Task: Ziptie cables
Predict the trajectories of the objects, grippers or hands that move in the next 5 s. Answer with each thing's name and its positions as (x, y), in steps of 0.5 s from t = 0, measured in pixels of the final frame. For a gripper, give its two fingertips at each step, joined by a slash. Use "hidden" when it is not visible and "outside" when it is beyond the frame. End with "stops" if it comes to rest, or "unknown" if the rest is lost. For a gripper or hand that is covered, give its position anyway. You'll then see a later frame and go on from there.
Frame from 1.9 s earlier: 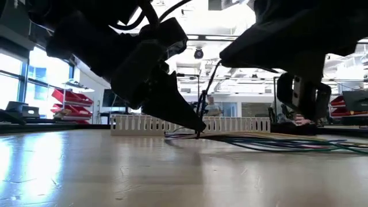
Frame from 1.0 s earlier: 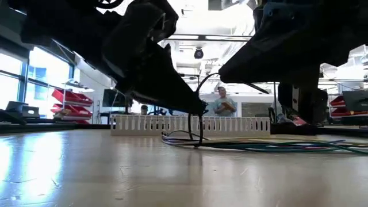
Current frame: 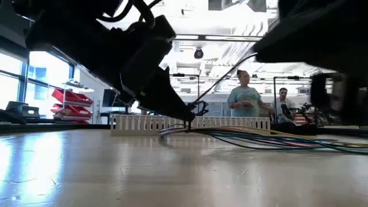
black zip tie: (221, 79) (216, 124) (221, 128) (208, 109) (194, 91) (194, 78) (196, 86) (198, 85) (198, 82) (196, 68) (200, 69)
bundle of coloured wires: (262, 139) (260, 142) (260, 140) (259, 139) (258, 137) (254, 145) stops
left gripper: (191, 120)/(194, 116) (185, 131)/(187, 127) (187, 124)/(190, 120) (187, 124)/(190, 120) (186, 125)/(189, 121) (180, 140)/(183, 135) (162, 132)/(166, 127) (175, 130)/(178, 125) (185, 129)/(188, 124) (184, 129)/(187, 124) (185, 124)/(188, 120)
right gripper: (257, 60)/(253, 49) outside (206, 126)/(189, 107) (198, 110)/(187, 95) (190, 94)/(185, 82) (213, 84)/(208, 72) (220, 98)/(216, 87) (217, 92)/(212, 81) (214, 86)/(207, 68) (208, 89)/(194, 45) (197, 111)/(183, 80)

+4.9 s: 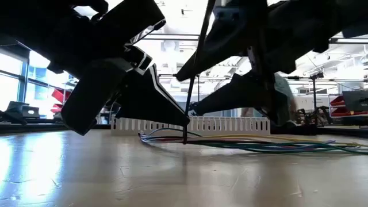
black zip tie: (195, 66) (218, 82) (242, 98) (265, 114) (265, 114) (265, 117) (263, 133) (221, 145) (147, 129) (134, 127) (140, 141)
bundle of coloured wires: (252, 144) (253, 144) (253, 144) (254, 144) (254, 144) (253, 144) (237, 144) (218, 140) (214, 128) (213, 124) (213, 124)
left gripper: (186, 125)/(189, 121) (182, 121)/(186, 116) (177, 116)/(182, 111) (173, 111)/(178, 106) (151, 112)/(163, 109) (140, 135)/(155, 130) (126, 144)/(136, 140) (114, 119)/(119, 116) (136, 65)/(139, 63) (151, 42)/(154, 40) (152, 36)/(155, 34)
right gripper: (192, 110)/(177, 78) (217, 112)/(211, 91) (243, 113)/(246, 104) (268, 115)/(281, 118) (271, 113)/(293, 113) (291, 131)/(322, 141) (307, 129)/(339, 135) (302, 92)/(321, 92) (296, 57)/(302, 56) (257, 78)/(261, 80) (196, 97)/(201, 101)

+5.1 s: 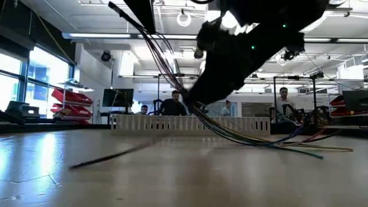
black zip tie: (141, 144) (126, 133) (143, 121) (249, 100) (223, 119) (220, 125) (209, 118) (199, 111) (196, 106) (195, 102) (191, 97)
bundle of coloured wires: (213, 124) (210, 123) (209, 115) (214, 86) (212, 99) (208, 115) (205, 119) (202, 123) (201, 125) stops
white slotted cable duct: (190, 126) (190, 126) (190, 126) (190, 126) (190, 126) (191, 126) (195, 125) (199, 124) stops
left gripper: (151, 35)/(155, 33) (151, 33)/(154, 31) (149, 34)/(152, 32) (144, 49)/(148, 47) (145, 95)/(148, 93) (134, 112)/(137, 111) (135, 113)/(138, 112) (137, 115)/(140, 114) (143, 117)/(146, 116) (149, 119)/(153, 118) (156, 110)/(159, 108)
right gripper: (183, 100)/(189, 105) (193, 121)/(197, 125) (212, 132)/(215, 135) (247, 105)/(251, 107) (240, 105)/(243, 106) (240, 116)/(244, 117) (240, 118)/(246, 118) (241, 119)/(247, 120) (237, 114)/(244, 116) (232, 108)/(239, 110) (245, 117)/(251, 121)

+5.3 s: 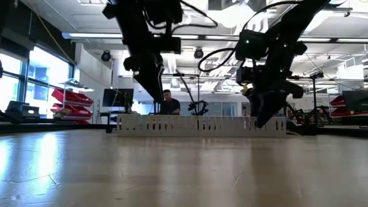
black zip tie: (189, 93) (152, 89) (148, 88) (143, 88) (119, 91) (95, 92) (89, 87) (86, 84) stops
bundle of coloured wires: (201, 128) (210, 129) (206, 129) (203, 129) (174, 128) (146, 127) stops
white slotted cable duct: (201, 126) (207, 127) (201, 127) (195, 127) (163, 125) (132, 125) (129, 126) stops
long white duct cover: hidden hidden hidden hidden hidden hidden hidden hidden hidden (204, 133) (230, 135)
left gripper: (160, 104)/(163, 102) (159, 76)/(162, 74) (143, 99)/(147, 94) (127, 121)/(133, 115) (86, 131)/(93, 124) (49, 126)/(57, 122) (52, 106)/(64, 104) (96, 76)/(99, 74) (110, 84)/(114, 81) (122, 75)/(126, 70) (124, 76)/(128, 71)
right gripper: (253, 122)/(259, 128) (246, 118)/(254, 121) (250, 104)/(254, 107) (255, 90)/(255, 94) (256, 87)/(254, 91) (239, 90)/(238, 95) (204, 99)/(207, 101) (198, 124)/(204, 126) (204, 128)/(213, 130) (210, 129)/(219, 131) (232, 130)/(237, 132)

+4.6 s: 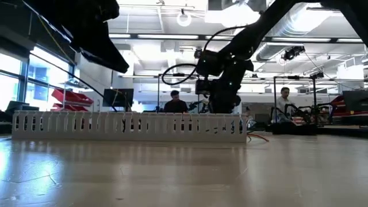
black zip tie: (86, 84) (86, 84) (86, 84) (57, 89) (57, 89) (59, 95) (56, 104) (38, 113) (29, 111) (29, 102) (32, 94)
bundle of coloured wires: (144, 128) (144, 128) (144, 128) (133, 128) (133, 128) (133, 128) (127, 128) (101, 127) (93, 128) stops
white slotted cable duct: (129, 126) (129, 126) (129, 126) (121, 127) (121, 127) (121, 127) (115, 127) (90, 126) (82, 126) stops
long white duct cover: (204, 133) (237, 135) (277, 137) (294, 138) (298, 138) stops
left gripper: (124, 73)/(128, 68) (124, 76)/(128, 72) (147, 117)/(152, 114) (133, 120)/(137, 117) (136, 119)/(140, 116) (119, 122)/(124, 120) (90, 128)/(96, 126) (68, 129)/(75, 127) (64, 129)/(72, 127) (81, 124)/(89, 121) (112, 113)/(117, 109)
right gripper: (212, 129)/(220, 131) (237, 130)/(241, 133) (266, 132)/(268, 135) (269, 119)/(273, 122) (272, 128)/(282, 132) (270, 132)/(280, 134) (266, 131)/(272, 133) (265, 131)/(272, 132) (265, 130)/(271, 132) (264, 130)/(268, 133) (265, 131)/(269, 136)

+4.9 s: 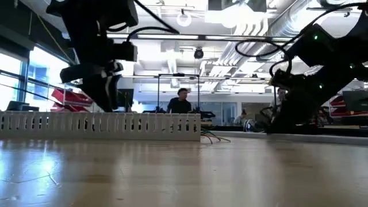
long white duct cover: (299, 138) (295, 133) (290, 127) (285, 116) (279, 98) (289, 101) (294, 97) (297, 93) (298, 97) (299, 107) (297, 110)
left gripper: (110, 114)/(116, 109) (116, 108)/(122, 107) (122, 101)/(128, 106) (124, 93)/(129, 96) (119, 80)/(123, 76) (122, 80)/(125, 76) (137, 78)/(141, 74) (168, 89)/(171, 85) (188, 124)/(190, 120) (187, 131)/(190, 126) (187, 130)/(190, 126)
right gripper: (266, 132)/(270, 137) (260, 128)/(264, 134) (255, 123)/(258, 130) (253, 113)/(258, 120) (259, 94)/(267, 99) (269, 99)/(282, 103) (274, 96)/(288, 99) (278, 90)/(292, 94) (279, 94)/(294, 98) (281, 104)/(297, 109) (278, 108)/(295, 112)

